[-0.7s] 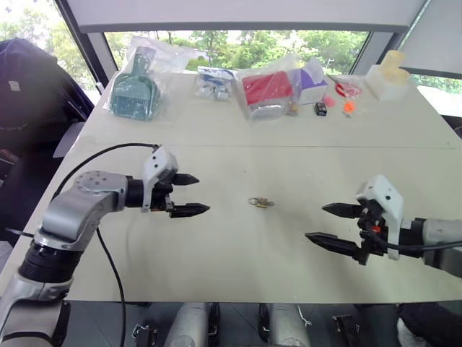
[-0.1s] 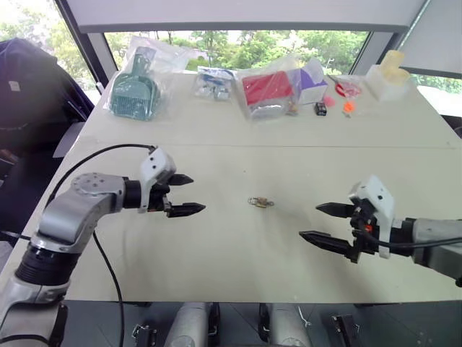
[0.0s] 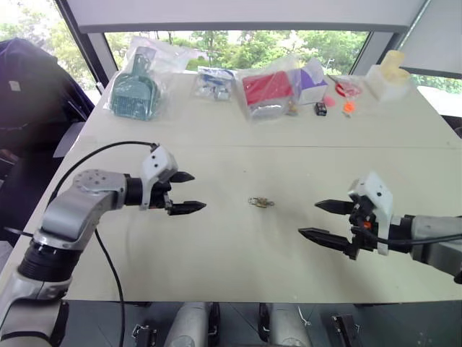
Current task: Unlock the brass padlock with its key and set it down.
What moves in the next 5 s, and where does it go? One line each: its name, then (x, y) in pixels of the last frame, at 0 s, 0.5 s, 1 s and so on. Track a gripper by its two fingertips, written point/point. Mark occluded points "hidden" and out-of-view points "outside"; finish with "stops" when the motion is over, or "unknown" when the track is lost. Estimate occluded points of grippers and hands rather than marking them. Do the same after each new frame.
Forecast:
brass padlock: (258, 202) (262, 202) (265, 202) (268, 189) (271, 163) (271, 153) (273, 148) (274, 141) (272, 133) stops
small metal key: (270, 204) (273, 204) (276, 204) (278, 190) (282, 164) (283, 152) (286, 146) (287, 140) (285, 132) (290, 136) (292, 133)
left gripper: (195, 178)/(206, 205) (241, 188)/(245, 206) (270, 194)/(269, 208) (273, 182)/(271, 196) (276, 158)/(276, 170) (278, 146)/(278, 160) (280, 140)/(280, 155) (282, 133)/(282, 148) (280, 125)/(279, 139) (284, 128)/(282, 143) (286, 125)/(282, 141)
right gripper: (314, 205)/(297, 230) (318, 208)/(296, 227) (322, 209)/(296, 224) (318, 199)/(293, 209) (300, 173)/(283, 177) (283, 149)/(280, 145) (286, 146)/(284, 142) (286, 140)/(285, 136) (285, 131)/(283, 127) (292, 133)/(286, 129) (293, 138)/(277, 139)

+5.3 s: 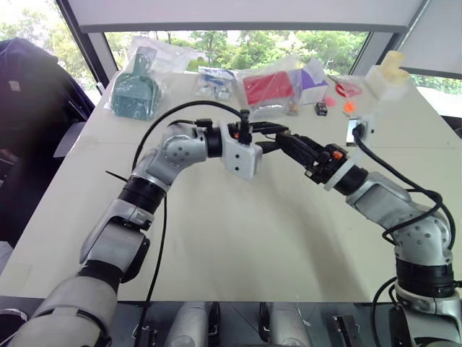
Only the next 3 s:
brass padlock: (278, 135) (278, 139) (278, 140) (274, 140) (270, 140) (267, 165) (264, 190)
small metal key: (294, 136) (293, 142) (292, 142) (288, 145) (285, 147) (279, 173) (274, 199)
left gripper: (289, 128)/(284, 145) (283, 121)/(279, 156) (261, 106)/(271, 143) (262, 101)/(273, 138) (263, 98)/(274, 133) (247, 135)/(259, 167) (232, 172)/(244, 200)
right gripper: (288, 134)/(276, 138) (282, 140)/(275, 142) (281, 140)/(274, 142) (276, 142)/(270, 145) (273, 144)/(266, 147) (270, 169)/(265, 169) (268, 193)/(265, 191)

